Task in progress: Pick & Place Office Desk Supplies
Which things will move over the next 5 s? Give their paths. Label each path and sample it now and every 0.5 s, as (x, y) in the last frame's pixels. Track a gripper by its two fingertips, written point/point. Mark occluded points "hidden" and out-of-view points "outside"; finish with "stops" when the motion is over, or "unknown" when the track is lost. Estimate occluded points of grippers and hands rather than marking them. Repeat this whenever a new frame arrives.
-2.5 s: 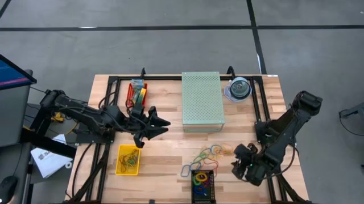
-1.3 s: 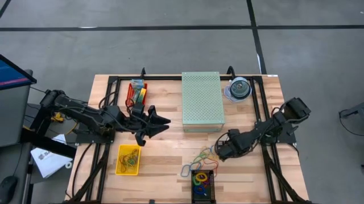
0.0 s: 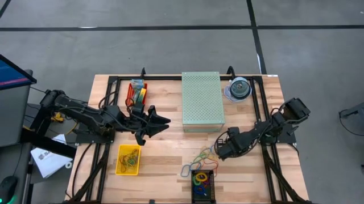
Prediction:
yellow rubber band: hidden hidden hidden hidden (192, 147) (186, 149) (181, 149) (177, 147) (177, 143) stops
robot's left gripper: (171, 121)/(169, 126) (171, 122)/(170, 127) (172, 125)/(171, 129) (170, 133)/(168, 138) (175, 131)/(172, 139) (176, 133)/(171, 140) stops
robot's right gripper: (231, 145)/(232, 145) (231, 143)/(231, 143) (222, 134)/(222, 134) (201, 136)/(201, 136) (189, 139)/(189, 139) (183, 144)/(183, 144) (180, 145)/(180, 145) (176, 142)/(176, 142) (174, 139)/(174, 139) stops

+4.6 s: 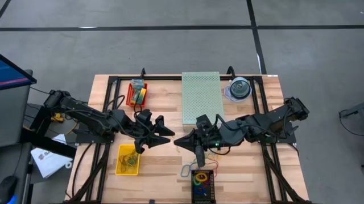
yellow rubber band: (177, 146) (177, 143) (176, 142) (175, 142) (167, 153) (160, 165) (155, 174) hidden hidden hidden hidden
robot's left gripper: (175, 135)/(170, 140) (175, 135)/(170, 140) (174, 136)/(170, 141) (173, 138)/(172, 139) (172, 139)/(172, 139) (171, 150)/(171, 150) (150, 176)/(150, 176) (129, 166)/(129, 166) (130, 157)/(130, 157) (130, 153)/(136, 157) (159, 149)/(160, 154)
robot's right gripper: (174, 142)/(174, 142) (173, 139)/(173, 139) (172, 137)/(172, 137) (172, 136)/(172, 136) (172, 136)/(173, 133) (172, 136)/(176, 127) (180, 138)/(186, 131) (187, 138)/(194, 131) (189, 139)/(196, 132) (190, 141)/(197, 133) (214, 142)/(223, 136)

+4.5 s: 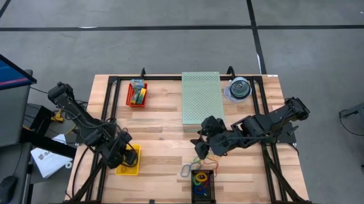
yellow rubber band: (216, 155) hidden hidden hidden hidden hidden hidden (179, 140) (172, 131) (170, 126) (167, 135)
robot's left gripper: (130, 153)/(136, 157) (159, 149)/(160, 154) (165, 142)/(166, 146) (166, 140)/(167, 144) (167, 139)/(168, 143) (167, 140)/(168, 144) (169, 138)/(168, 143) (172, 132)/(170, 138) (175, 132)/(173, 137) (175, 134)/(174, 136) (173, 136)/(173, 136)
robot's right gripper: (190, 141)/(197, 133) (214, 142)/(223, 136) (217, 156)/(226, 153) (216, 161)/(222, 159) (217, 159)/(217, 158) (206, 152)/(206, 152) (187, 138)/(187, 138) (179, 135)/(179, 135) (172, 131)/(172, 131) stops

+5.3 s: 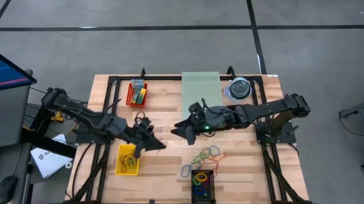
yellow rubber band: (165, 143) hidden hidden (126, 163) stops
robot's left gripper: (166, 147)/(166, 147) (132, 169)/(132, 169) (127, 160)/(130, 161) (136, 153)/(143, 158) (168, 139)/(168, 145) (170, 136)/(168, 141) stops
robot's right gripper: (171, 131)/(174, 126) (177, 129)/(182, 124) (177, 127)/(183, 122) (189, 132)/(196, 126) (215, 149)/(224, 145) (216, 156)/(223, 155) (209, 150)/(215, 148) (208, 159)/(213, 155) (207, 154)/(210, 153) (208, 153)/(209, 153) (206, 154)/(206, 154)

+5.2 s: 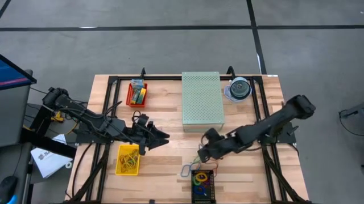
blue rubber band: hidden hidden (182, 143) (177, 139) (175, 139) (171, 143) (160, 148) hidden hidden hidden hidden
robot's left gripper: (170, 136)/(169, 141) (171, 136)/(170, 141) (174, 127)/(172, 133) (178, 132)/(174, 137) (177, 134)/(175, 137) (175, 138)/(175, 138) (163, 149)/(163, 149) (138, 168)/(138, 168) (127, 156)/(127, 156) (125, 153)/(129, 156) (149, 161)/(150, 166)
robot's right gripper: (201, 152)/(201, 152) (194, 138)/(194, 138) (179, 141)/(179, 141) (177, 136)/(177, 136) (176, 135)/(176, 135) (177, 135)/(176, 135) (176, 132)/(174, 130) (176, 131)/(174, 130) (176, 132)/(174, 131) (177, 136)/(175, 134) (187, 147)/(191, 144)

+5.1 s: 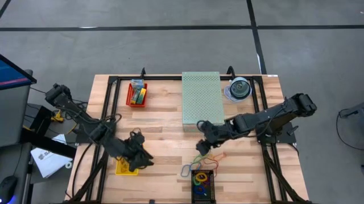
orange rubber band: (219, 157) hidden hidden hidden hidden (206, 154) (198, 148) (193, 145) (191, 142) (188, 140) (183, 142)
robot's left gripper: (153, 158)/(154, 164) (167, 138)/(165, 142) (169, 134)/(167, 138) (169, 134)/(167, 138) (169, 134)/(167, 138) (167, 139)/(167, 143) (182, 147)/(179, 149) (190, 136)/(187, 137) (189, 137)/(187, 138) (189, 137)/(188, 137) (181, 153)/(181, 153)
robot's right gripper: (195, 149)/(199, 145) (222, 159)/(227, 156) (221, 161)/(227, 159) (223, 157)/(228, 156) (226, 156)/(227, 155) (211, 155)/(211, 155) (198, 140)/(198, 140) (194, 137)/(194, 137) (189, 134)/(189, 134) (188, 131)/(188, 131) (186, 130)/(188, 127)

